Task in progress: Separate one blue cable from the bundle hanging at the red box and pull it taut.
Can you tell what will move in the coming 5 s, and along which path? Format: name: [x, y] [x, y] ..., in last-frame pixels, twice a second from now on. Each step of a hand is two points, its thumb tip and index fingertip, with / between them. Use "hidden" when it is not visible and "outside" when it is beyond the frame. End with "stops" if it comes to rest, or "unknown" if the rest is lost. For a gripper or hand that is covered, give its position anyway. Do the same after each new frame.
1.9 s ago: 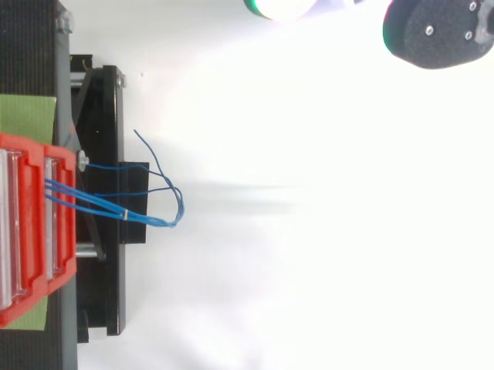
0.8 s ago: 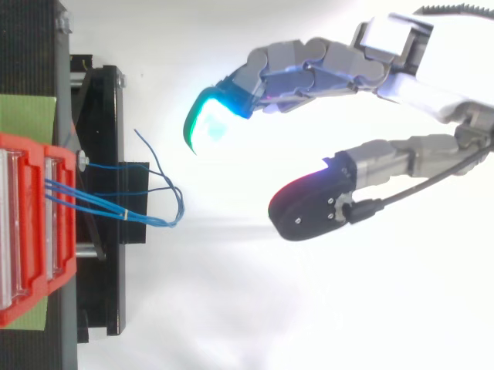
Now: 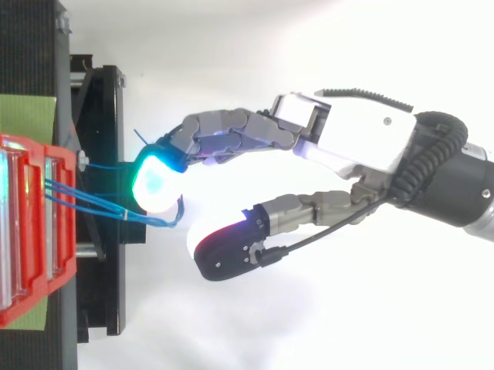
blue cable: [130, 210] [130, 210] [129, 215] [127, 222] [126, 222] [127, 216] [131, 205] [135, 189] [137, 170] [137, 162] [137, 160]
blue cable bundle: [126, 214] [126, 214] [125, 218] [122, 224] [123, 225] [124, 220] [126, 208] [127, 190] [128, 172] [128, 166] [128, 163]
five-fingered robot hand: [192, 258]/[151, 212] [151, 277]/[117, 237] [150, 300]/[106, 259] [151, 313]/[106, 280] [153, 302]/[118, 277] [155, 289]/[125, 263] [154, 273]/[126, 252] [149, 251]/[127, 241] [148, 211]/[137, 224] [144, 196]/[141, 216] [144, 182]/[148, 212]

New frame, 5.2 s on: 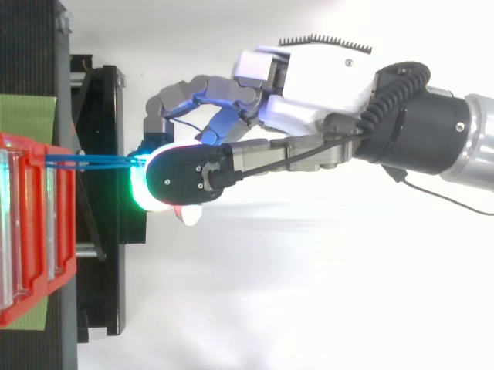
blue cable: [137, 159] [137, 148] [138, 158] [136, 165] [134, 175] [134, 191] [135, 188] stops
blue cable bundle: [128, 162] [133, 152] [135, 162] [130, 168] [127, 177] [126, 192] [127, 189] stops
five-fingered robot hand: [144, 177]/[151, 210] [161, 170]/[155, 182] [164, 128]/[163, 163] [164, 155]/[161, 173] [156, 183]/[151, 190] [144, 226]/[137, 213] [141, 235]/[135, 222] [138, 219]/[135, 223] [134, 220]/[136, 223] [130, 224]/[138, 224] [133, 217]/[146, 225]

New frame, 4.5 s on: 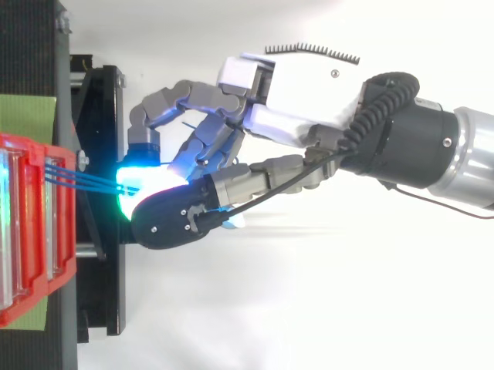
blue cable: [135, 188] [135, 186] [135, 185] [135, 190] [135, 193] [135, 196] [135, 198] [135, 199] [135, 196] [135, 194] [135, 200]
blue cable bundle: [127, 190] [129, 188] [130, 189] [131, 195] [131, 199] [131, 202] [131, 204] [131, 206] [131, 203] [131, 201] [131, 207]
five-fingered robot hand: [130, 224]/[138, 224] [133, 217]/[146, 225] [136, 215]/[153, 226] [144, 232]/[155, 225] [146, 240]/[154, 227] [148, 245]/[153, 229] [146, 245]/[153, 230] [143, 243]/[154, 230] [163, 274]/[156, 232] [148, 246]/[158, 232] [145, 247]/[158, 234]

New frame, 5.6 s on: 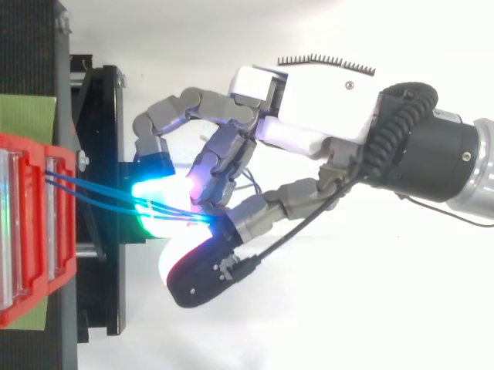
five-fingered robot hand: [164, 283]/[158, 237] [154, 268]/[157, 238] [155, 269]/[157, 238] [155, 269]/[157, 238] [154, 267]/[158, 238] [147, 255]/[158, 237] [153, 268]/[158, 237] [151, 263]/[157, 237] [149, 258]/[156, 237] [151, 269]/[157, 240] [159, 283]/[159, 242]

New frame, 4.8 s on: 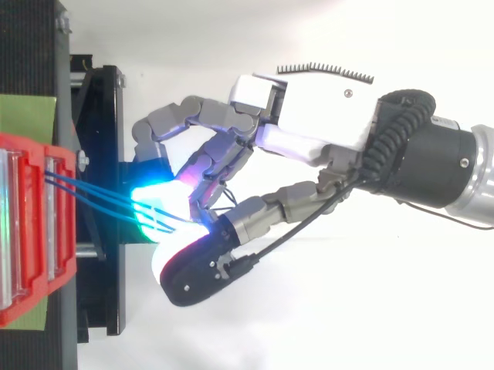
blue cable bundle: [131, 214] [131, 214] [131, 216] [131, 222] [130, 229] [130, 234] stops
five-fingered robot hand: [157, 283]/[159, 242] [158, 277]/[160, 243] [149, 255]/[160, 243] [151, 265]/[159, 243] [160, 280]/[158, 245] [161, 278]/[157, 246] [147, 238]/[158, 247] [143, 243]/[159, 247] [150, 252]/[165, 249] [153, 251]/[167, 248] [154, 253]/[166, 248]

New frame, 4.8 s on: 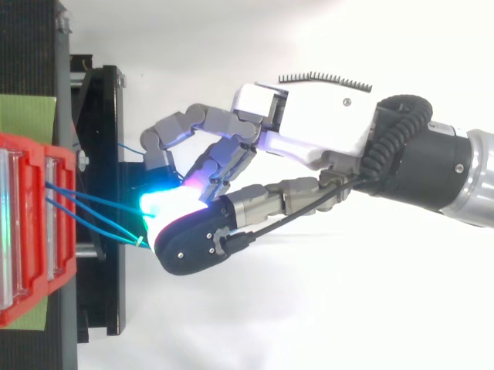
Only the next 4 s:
blue cable: [135, 211] [135, 212] [135, 211] [135, 219] [135, 227] stops
blue cable bundle: [128, 237] [128, 238] [128, 237] [125, 242] [123, 247] stops
five-fingered robot hand: [153, 251]/[168, 247] [156, 256]/[164, 250] [150, 251]/[166, 250] [155, 265]/[171, 259] [159, 277]/[174, 269] [160, 282]/[175, 274] stops

